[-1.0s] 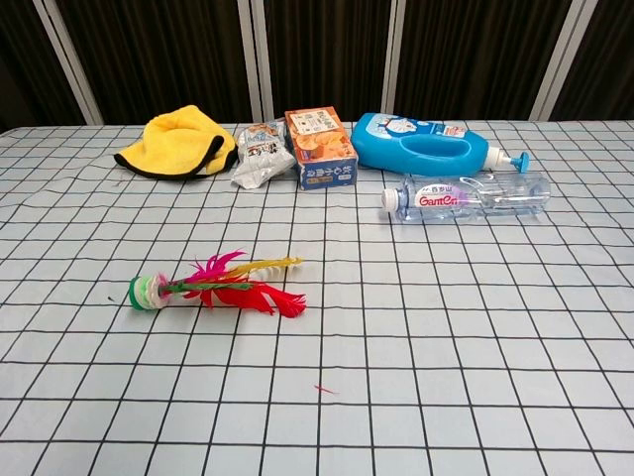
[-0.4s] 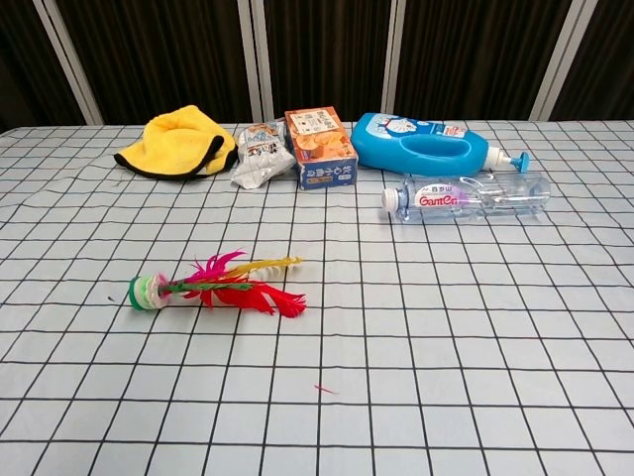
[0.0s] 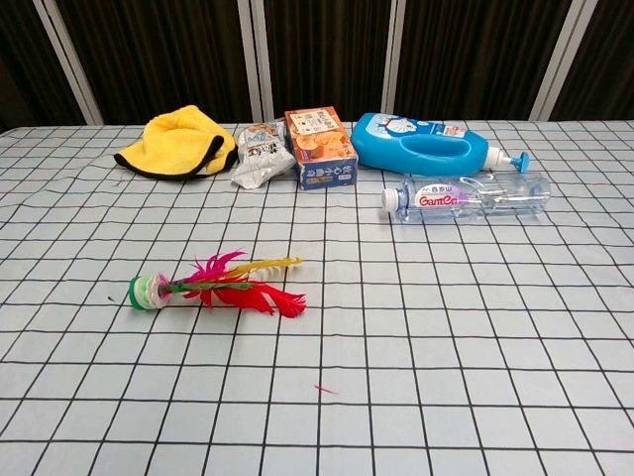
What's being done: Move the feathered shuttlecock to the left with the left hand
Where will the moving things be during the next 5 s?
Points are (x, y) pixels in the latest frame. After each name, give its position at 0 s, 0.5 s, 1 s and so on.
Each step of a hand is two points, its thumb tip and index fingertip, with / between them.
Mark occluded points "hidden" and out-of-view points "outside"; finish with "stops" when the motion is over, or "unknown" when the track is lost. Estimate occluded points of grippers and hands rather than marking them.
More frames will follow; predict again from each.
colorful feathered shuttlecock: (217, 287) (217, 287) (217, 287) (217, 287) (217, 288) (220, 277) (173, 217) (122, 215) (113, 224) (90, 228) (85, 227)
five-fingered robot hand: outside (123, 278)/(144, 236) (216, 294)/(229, 262) (224, 291)/(229, 273) (230, 286)/(233, 279) (216, 260)/(218, 250) (147, 205)/(151, 193) (96, 198)/(100, 186) (88, 217)/(94, 200) (60, 241)/(81, 184) (22, 233)/(42, 95)

